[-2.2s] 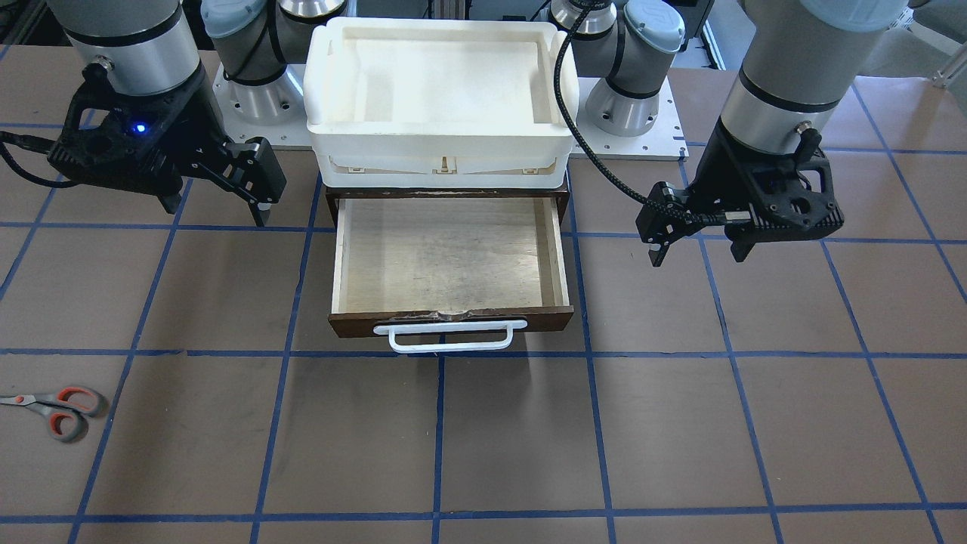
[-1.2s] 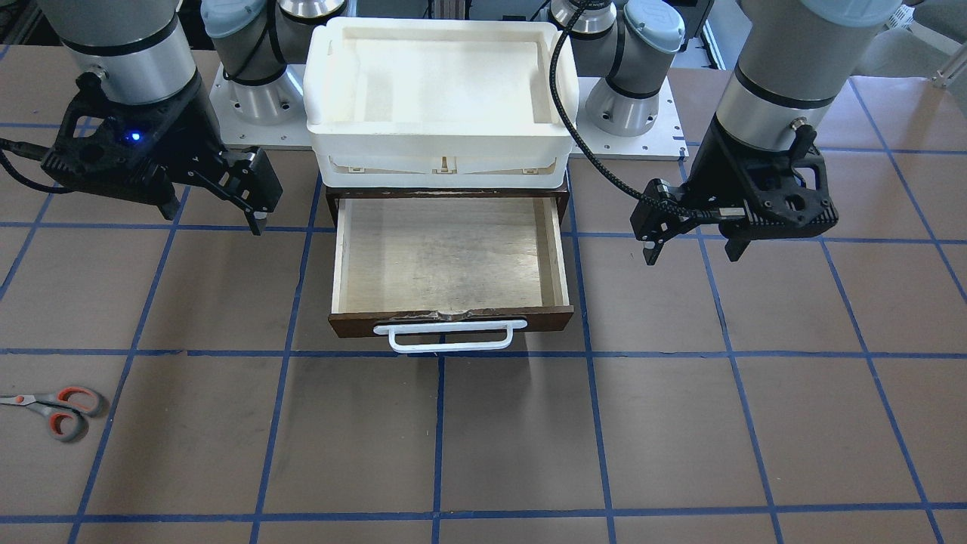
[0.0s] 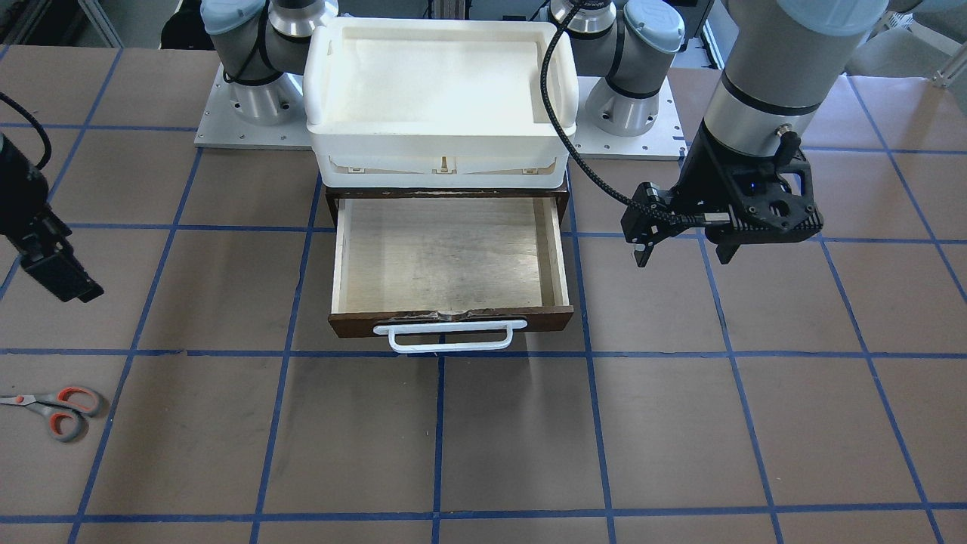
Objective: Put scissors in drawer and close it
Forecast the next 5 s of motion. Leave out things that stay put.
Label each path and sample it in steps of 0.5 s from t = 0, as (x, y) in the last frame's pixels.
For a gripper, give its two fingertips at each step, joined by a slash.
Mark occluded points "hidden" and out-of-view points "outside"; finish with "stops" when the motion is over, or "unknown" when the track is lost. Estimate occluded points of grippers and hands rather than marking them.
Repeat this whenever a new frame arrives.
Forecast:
scissors with orange-grey handles: (44, 408) (44, 408) (44, 408) (44, 408) (44, 408) (44, 408) (44, 408) (47, 405) (50, 404) (57, 396) (79, 359)
robot's left gripper: (717, 258)/(642, 262) (717, 258)/(642, 262) (716, 258)/(641, 262) (715, 261)/(641, 264) (717, 259)/(642, 262) (720, 242)/(645, 245) (708, 246)/(635, 248) (686, 254)/(616, 254) stops
robot's right gripper: (91, 293)/(61, 239) outside/(6, 304) (3, 405)/(28, 341) (18, 422)/(46, 362) (25, 427)/(51, 375) (25, 425)/(49, 375) (25, 422)/(47, 376) (30, 417)/(46, 384) (36, 413)/(46, 392) (32, 412)/(41, 391) (47, 376)/(55, 354)

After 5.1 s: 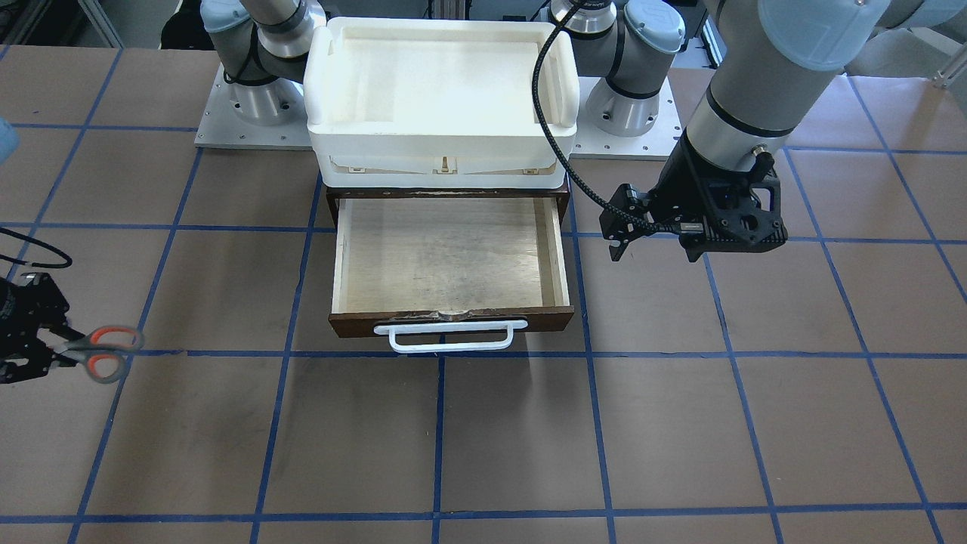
scissors with orange-grey handles: (83, 352) (224, 301) (365, 250) (427, 245) (447, 259) (453, 263) (459, 268) stops
robot's left gripper: (686, 255)/(616, 255) (686, 256)/(616, 256) (686, 256)/(617, 255) (691, 236)/(620, 235) (692, 220)/(622, 219) (697, 227)/(628, 227) (705, 219)/(635, 220) (702, 218)/(632, 219) (704, 217)/(635, 217) (701, 204)/(631, 204) (694, 224)/(625, 223)
robot's right gripper: (64, 365)/(72, 343) (199, 295)/(203, 273) (374, 243)/(375, 223) (425, 256)/(427, 237) (445, 266)/(446, 247) (447, 269)/(449, 250) (460, 275)/(462, 257) (460, 274)/(462, 256) (464, 274)/(467, 247) (458, 283)/(458, 256) (336, 280)/(332, 252)

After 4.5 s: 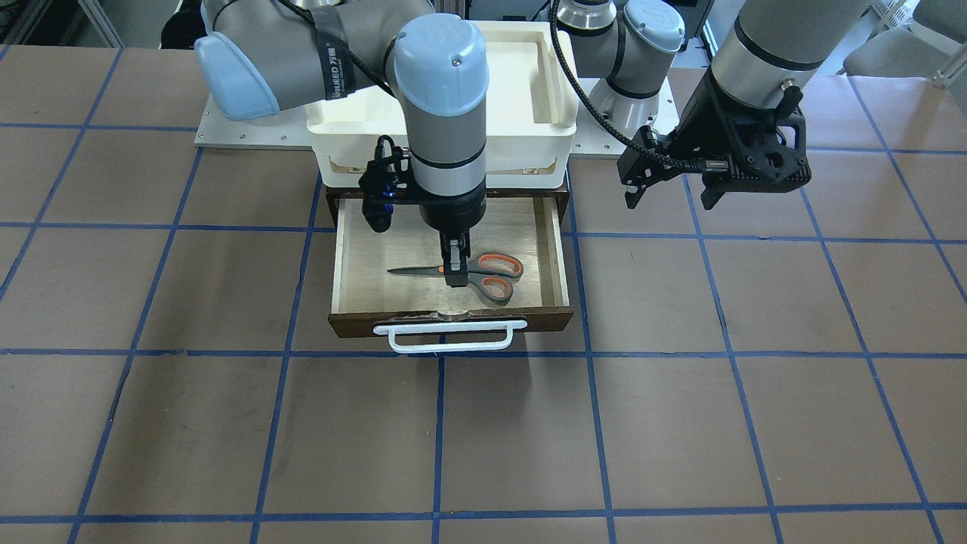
scissors with orange-grey handles: (461, 275) (461, 275) (461, 275) (461, 275) (461, 275) (461, 275) (460, 271) (460, 267) (459, 260) (459, 250) (459, 235)
wooden drawer with white handle: (450, 267) (450, 267) (450, 267) (450, 267) (450, 267) (450, 267) (450, 263) (449, 258) (448, 250) (447, 240) (446, 229)
robot's left gripper: (700, 204)/(631, 204) (693, 225)/(624, 224) (652, 272)/(578, 266) (591, 336)/(519, 334) (538, 372)/(471, 378) (514, 382)/(451, 393) (510, 368)/(449, 379) (509, 347)/(448, 358) (505, 326)/(444, 336) (504, 313)/(445, 323) (504, 297)/(445, 307)
robot's right gripper: (456, 283)/(455, 256) (331, 280)/(328, 251) (255, 270)/(234, 227) (245, 264)/(196, 221) (250, 236)/(175, 218) (261, 218)/(181, 211) (270, 209)/(189, 206) (270, 210)/(189, 207) (271, 202)/(191, 196) (267, 196)/(187, 188) (280, 193)/(200, 186)

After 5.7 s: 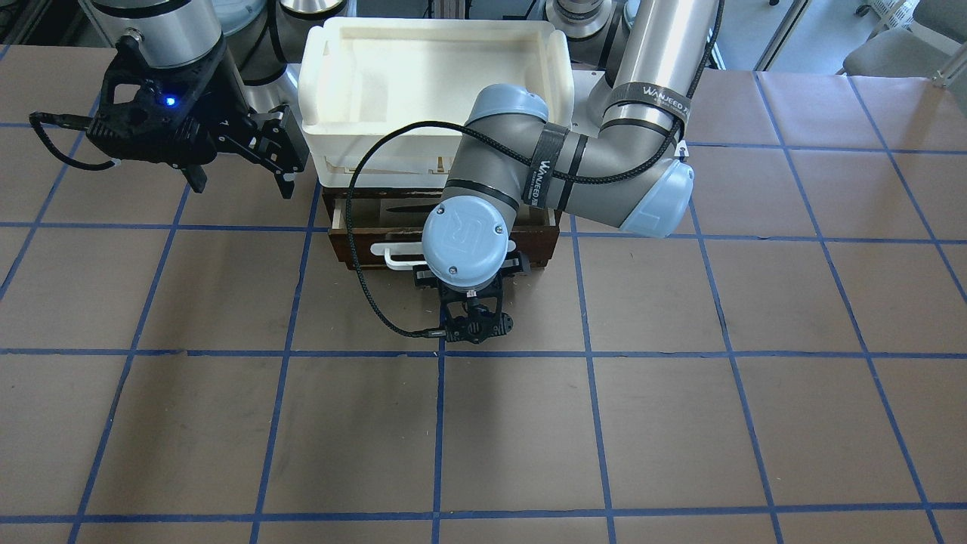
robot's left gripper: (499, 272)/(443, 280) (499, 259)/(444, 267) (500, 250)/(445, 258) (501, 248)/(447, 255) (499, 246)/(445, 254) (501, 246)/(446, 253) (531, 263)/(473, 275) (613, 282)/(546, 293) (742, 278)/(666, 283) (795, 220)/(712, 223) (781, 213)/(701, 215)

